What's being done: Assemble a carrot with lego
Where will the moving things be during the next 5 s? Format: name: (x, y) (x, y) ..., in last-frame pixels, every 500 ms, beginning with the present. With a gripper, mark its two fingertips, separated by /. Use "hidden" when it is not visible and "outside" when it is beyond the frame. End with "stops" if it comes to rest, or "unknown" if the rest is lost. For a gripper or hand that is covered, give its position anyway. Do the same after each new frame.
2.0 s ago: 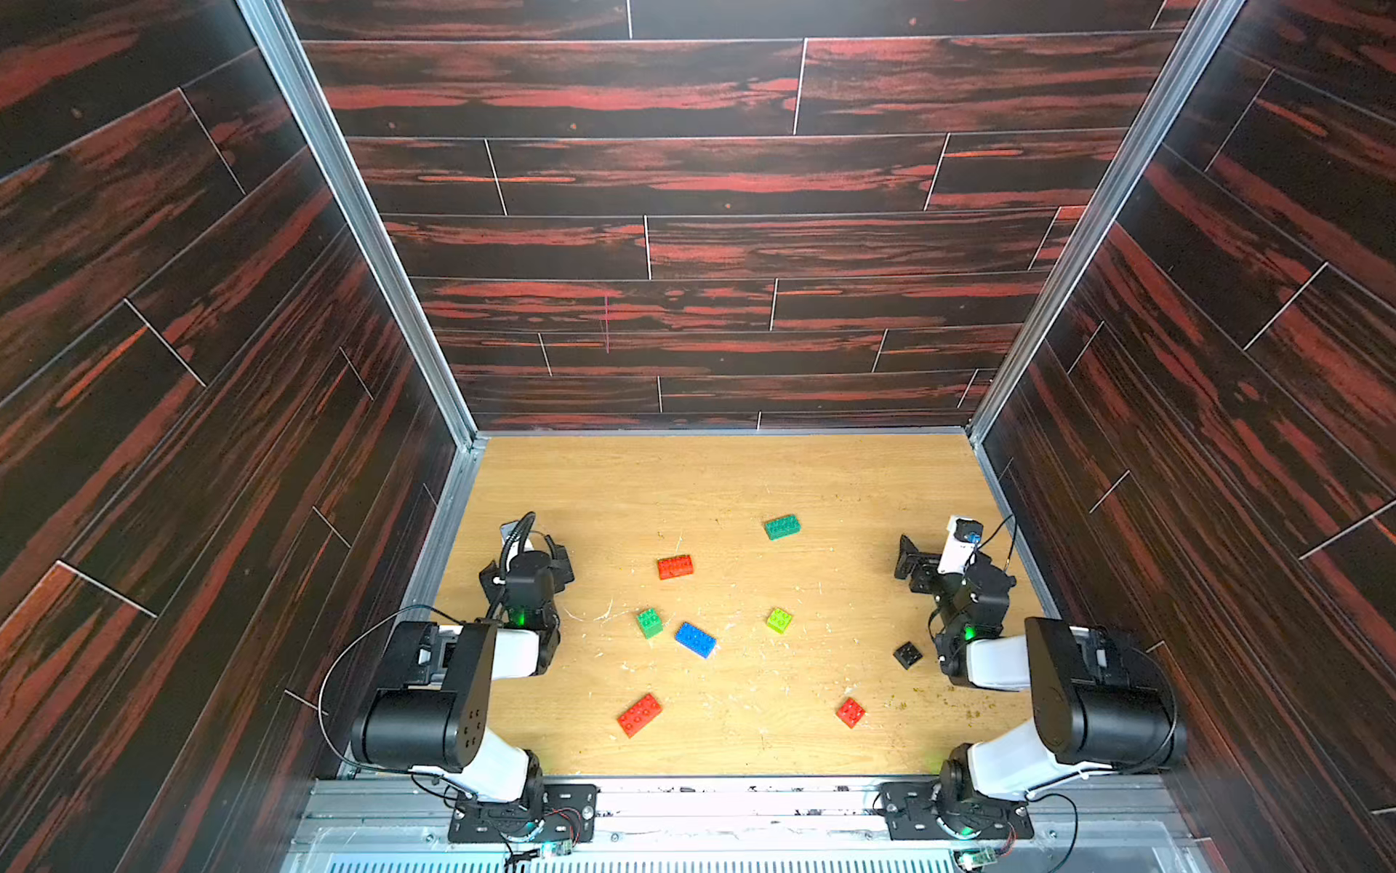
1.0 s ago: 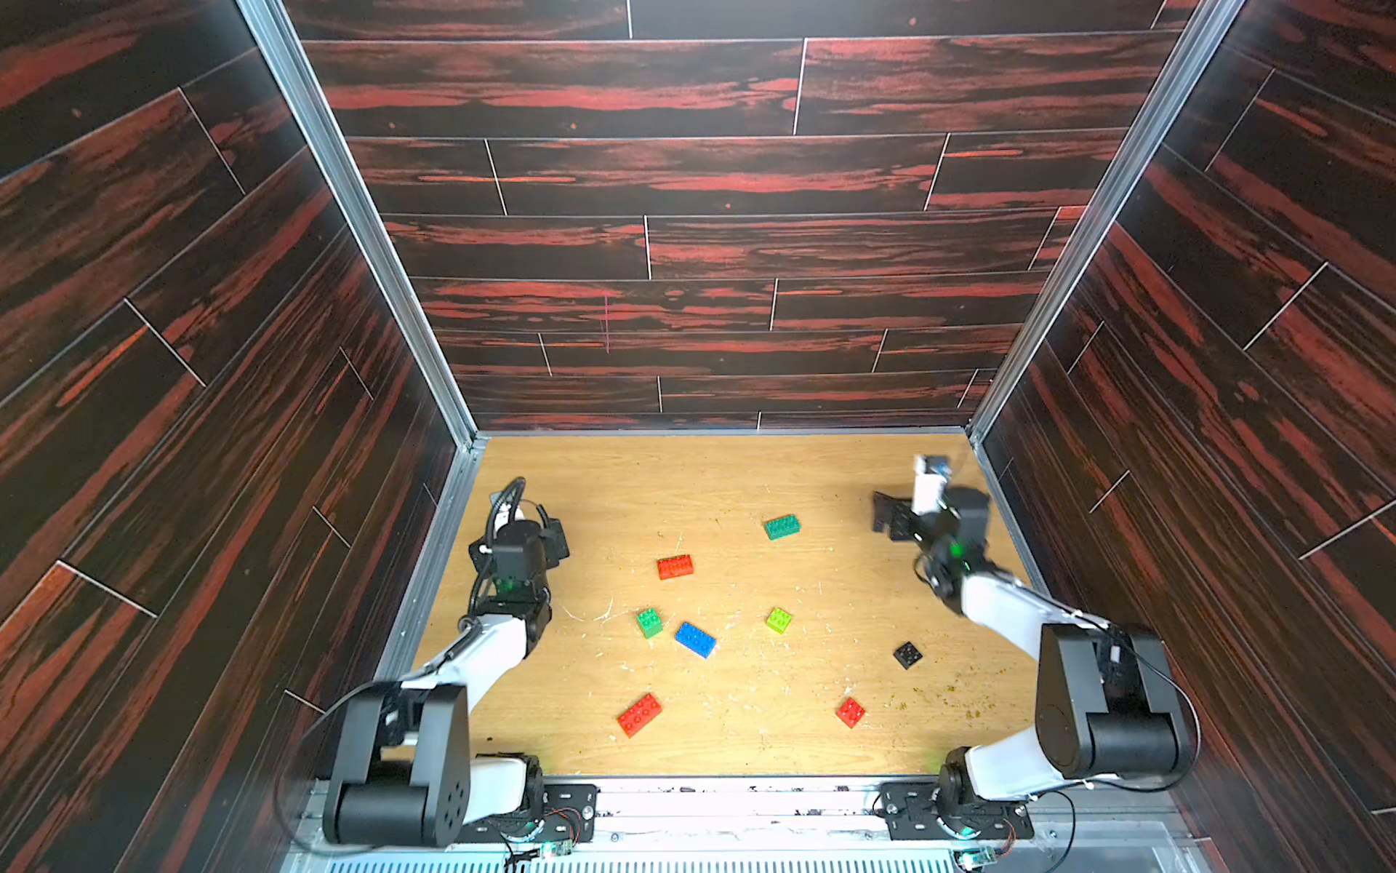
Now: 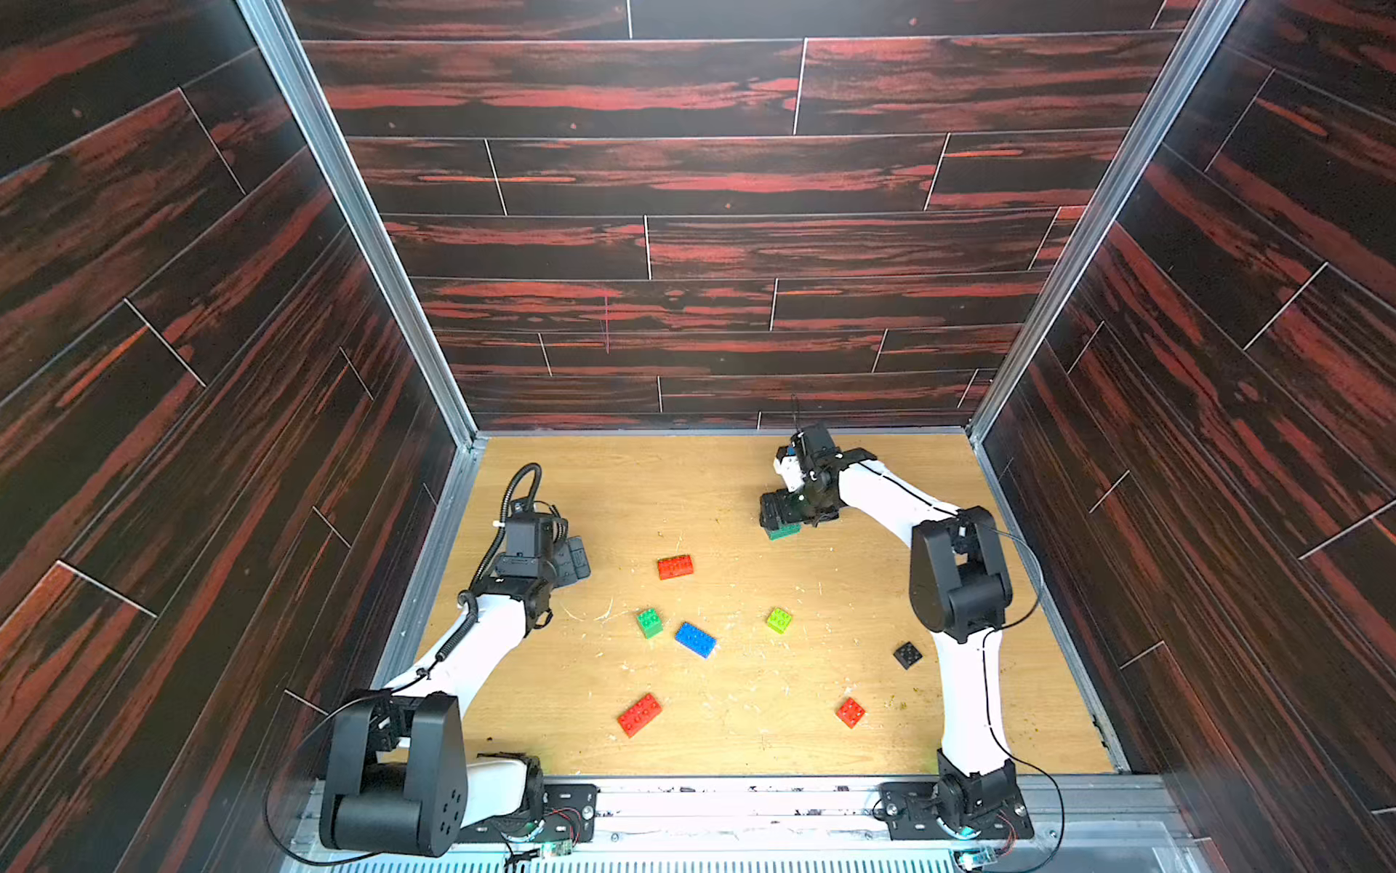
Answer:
teal long lego brick: (781, 526) (781, 526) hidden hidden hidden hidden (811, 607) stops
robot's left gripper: (524, 565)/(575, 550) (527, 564)/(577, 550) (530, 564)/(581, 550) (546, 560)/(596, 549) (551, 561)/(602, 550) (549, 565)/(600, 552) (556, 572)/(607, 560) stops
robot's right gripper: (762, 522)/(804, 515) (764, 531)/(799, 523) (770, 534)/(798, 529) (794, 594)/(825, 594) (791, 611)/(831, 613) (810, 613)/(857, 626) (880, 631)/(915, 662) (896, 633)/(923, 664) (895, 640)/(917, 667) stops

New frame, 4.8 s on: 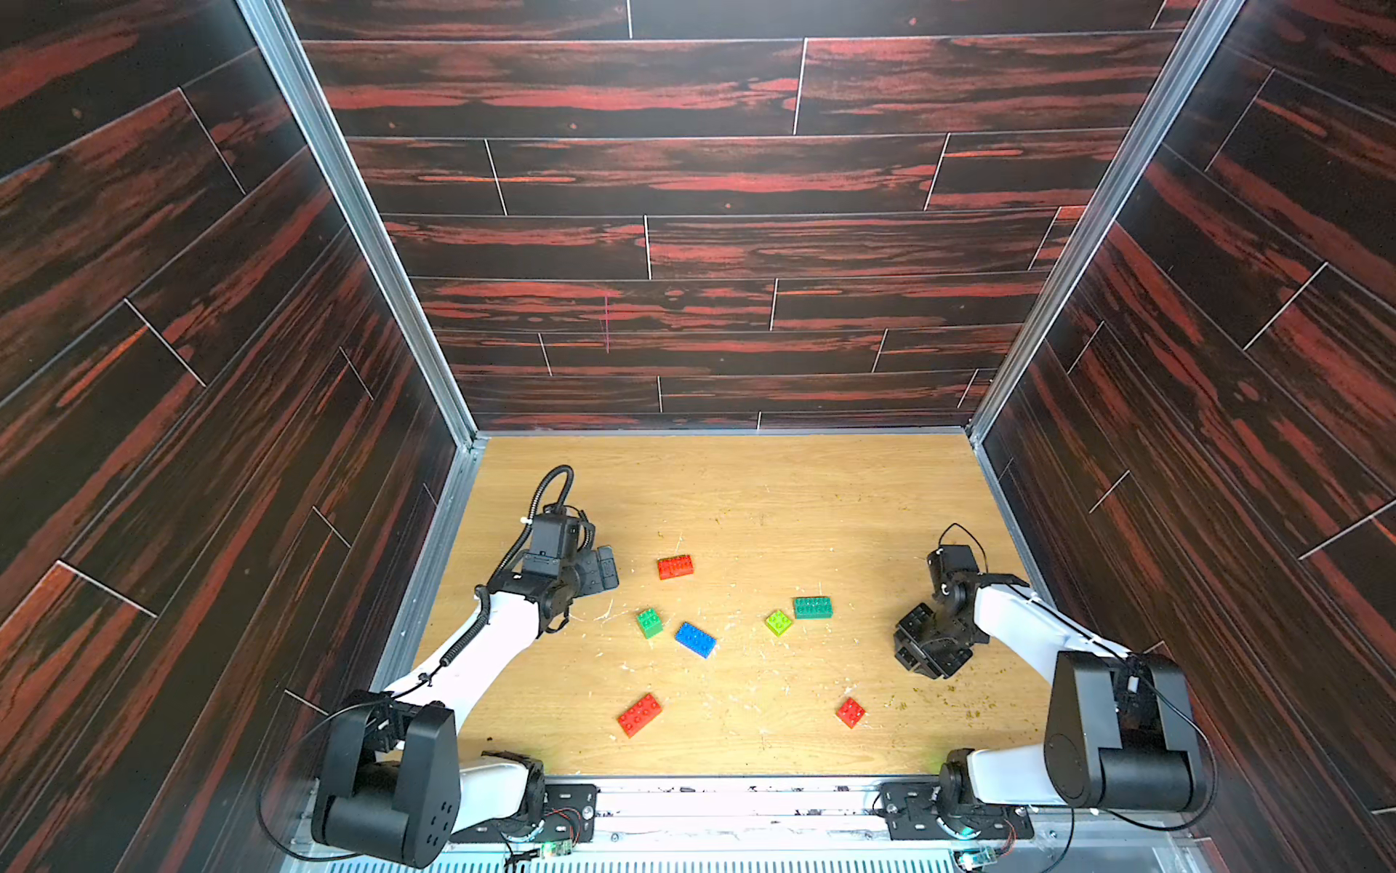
black square lego brick: (907, 655) (910, 657) (907, 652) (863, 608) (835, 585) (834, 592) stops
robot's right gripper: (898, 650)/(915, 669) (901, 650)/(922, 670) (904, 648)/(918, 661) (873, 598)/(888, 607) (827, 582)/(843, 583) (820, 591)/(836, 592) stops

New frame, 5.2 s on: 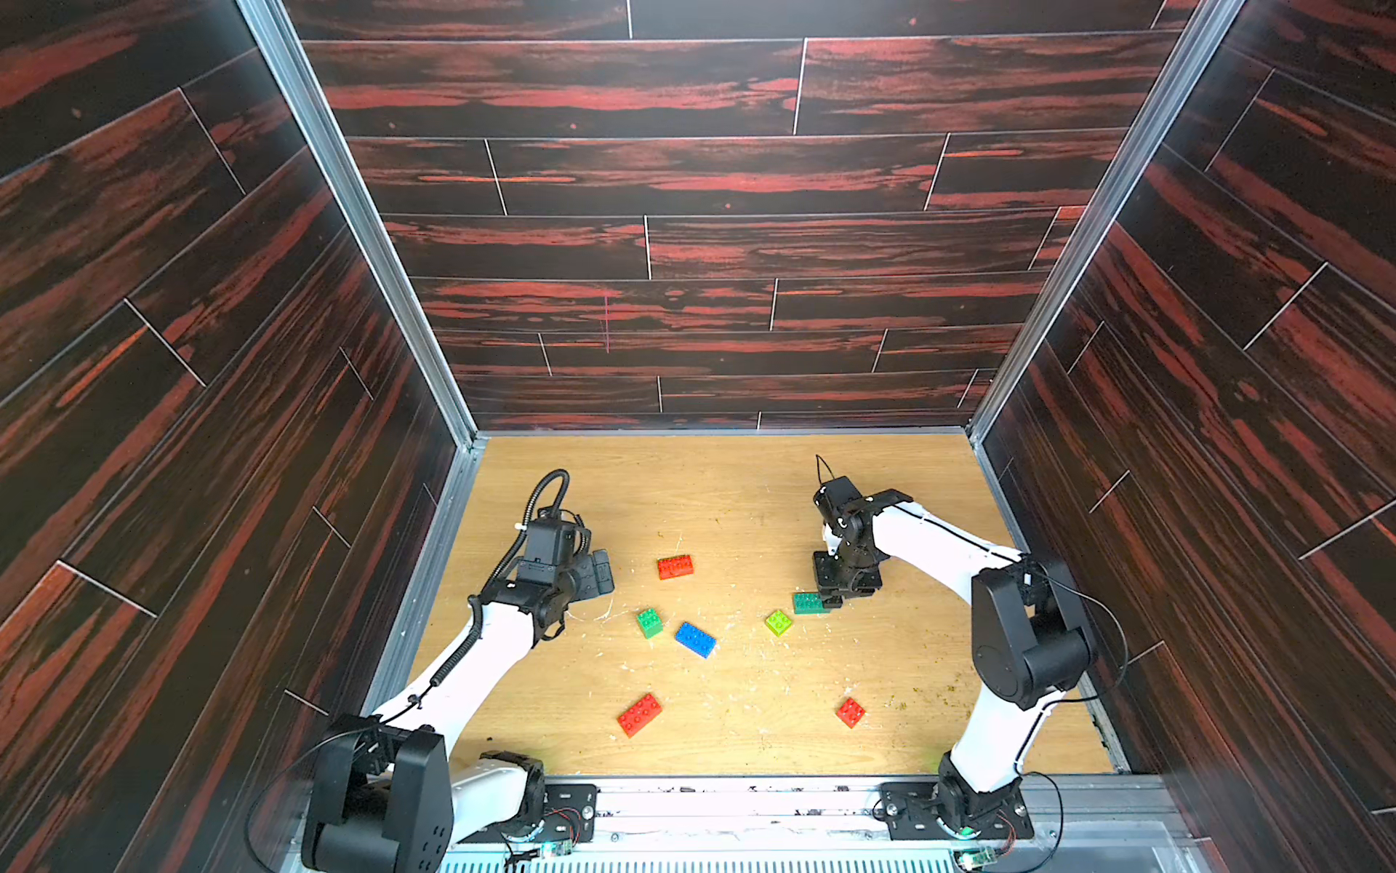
lime square lego brick: (779, 622) (779, 622) (779, 622) (779, 622) (779, 622) (779, 622) (779, 622) (779, 618) (799, 591) stops
robot's right gripper: (820, 595)/(844, 595) (776, 602)/(805, 597) (762, 624)/(787, 611) (763, 628)/(787, 614) (764, 633)/(786, 620) (768, 630)/(785, 620) (770, 627)/(786, 619) (771, 620)/(784, 614) (792, 590)/(806, 588) stops

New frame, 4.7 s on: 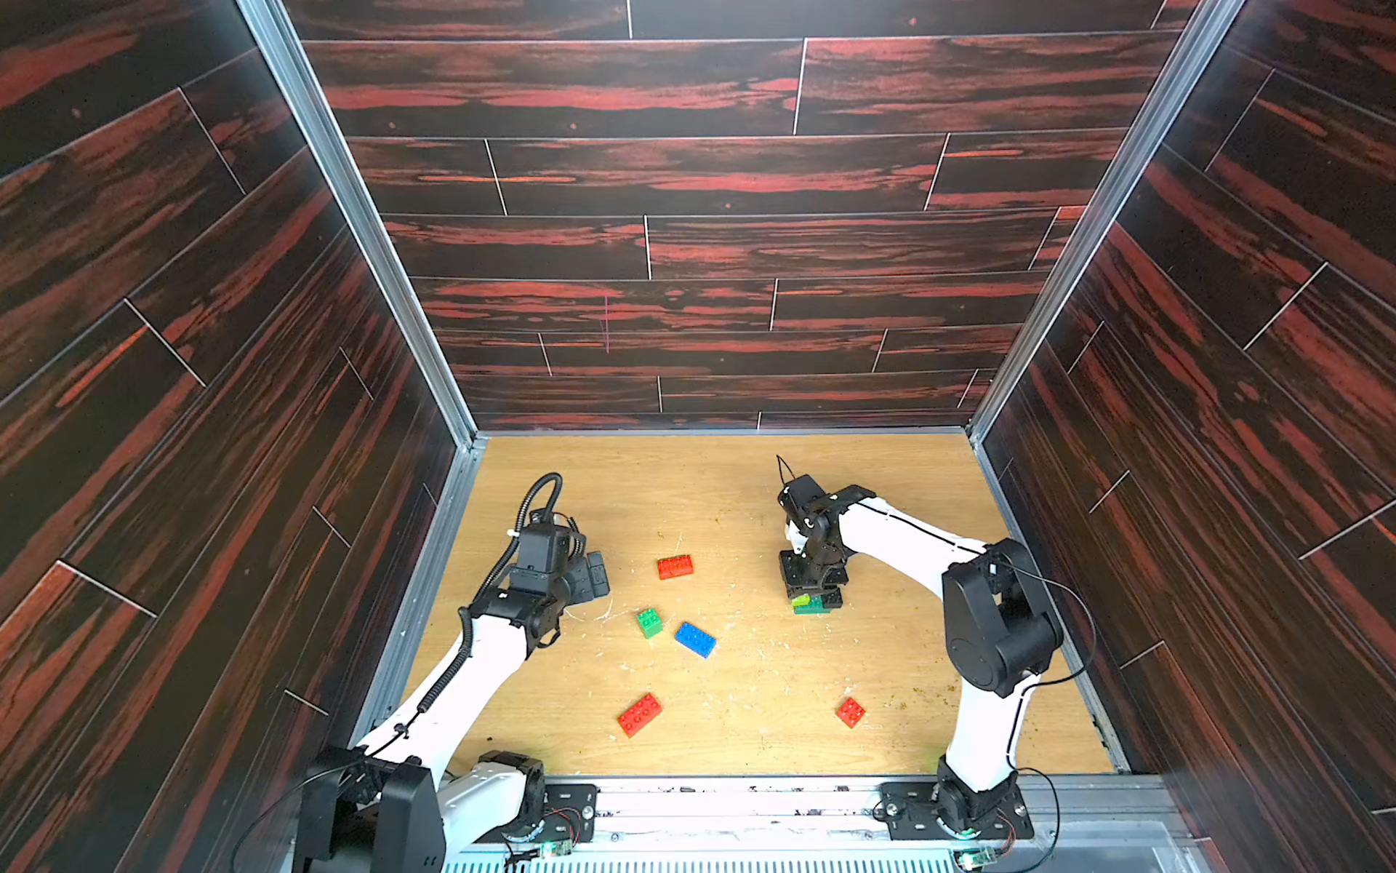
teal long lego brick: (811, 602) (811, 602) (811, 602) (811, 602) (814, 603) (817, 605) hidden hidden hidden (842, 587) (842, 587)
robot's left gripper: (545, 579)/(599, 567) (545, 579)/(598, 566) (545, 579)/(598, 567) (544, 580)/(597, 567) (544, 580)/(597, 567) (544, 580)/(597, 567) (544, 579)/(597, 567) (543, 579)/(596, 567) (542, 579)/(596, 567) (549, 588)/(601, 575) (605, 613)/(644, 599)
robot's right gripper: (791, 595)/(805, 594) (788, 598)/(803, 597) (788, 598)/(803, 597) (789, 599)/(804, 599) (792, 600)/(814, 600) (790, 592)/(828, 587) (813, 620)/(851, 595) (807, 599)/(842, 570) (829, 586)/(869, 565) (813, 582)/(858, 569) (799, 582)/(845, 577)

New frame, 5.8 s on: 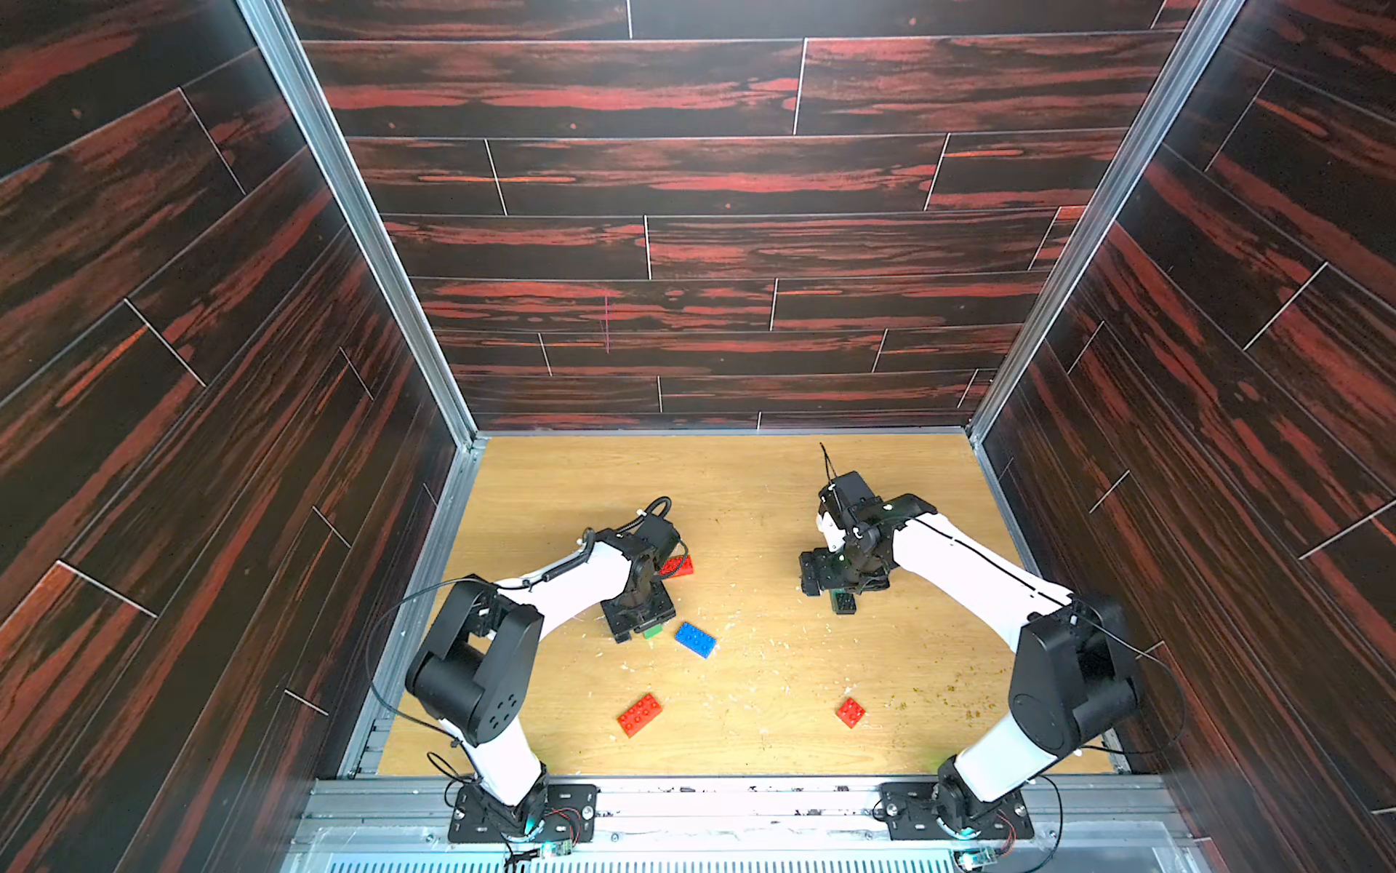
green square lego brick: (650, 626) (674, 619) (720, 609) (724, 613) (726, 615) hidden (726, 611) stops
robot's left gripper: (631, 636)/(660, 622) (660, 611)/(676, 605) (712, 609)/(729, 606) (718, 623)/(744, 620) (701, 613)/(746, 610) (676, 618)/(726, 640) (676, 625)/(722, 651) (678, 627)/(717, 649) (679, 627)/(715, 646) stops

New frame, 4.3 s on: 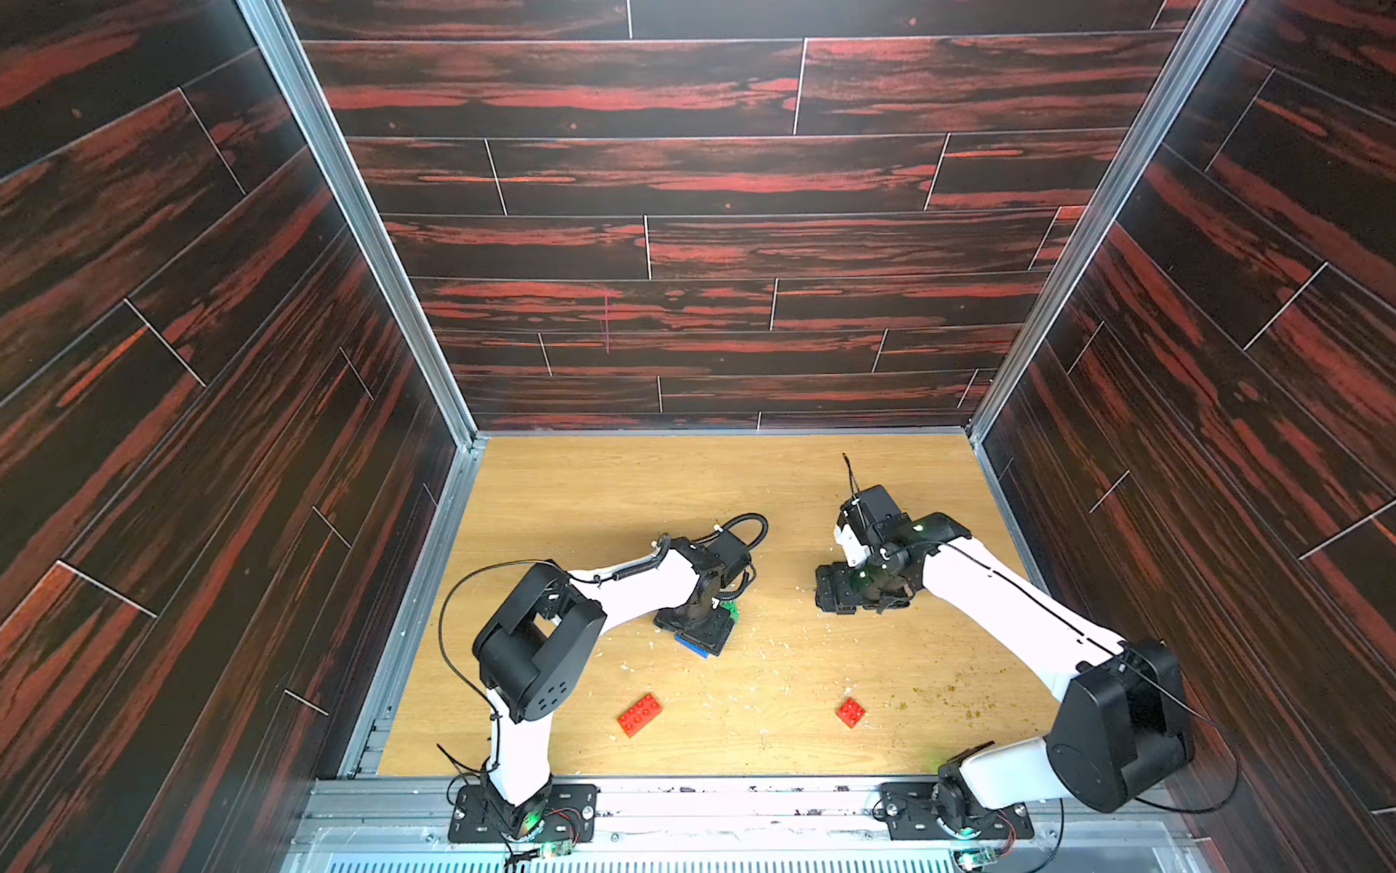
blue long lego brick: (694, 639) (689, 639) (700, 615) (721, 602) stops
robot's left gripper: (678, 629)/(714, 647) (679, 631)/(710, 646) (678, 610)/(715, 615) (710, 600)/(746, 597) (710, 606)/(745, 602) (709, 608)/(744, 603) (711, 608)/(747, 606) (714, 608)/(749, 607) (712, 607)/(750, 607) (706, 594)/(756, 592) (642, 637)/(699, 624)

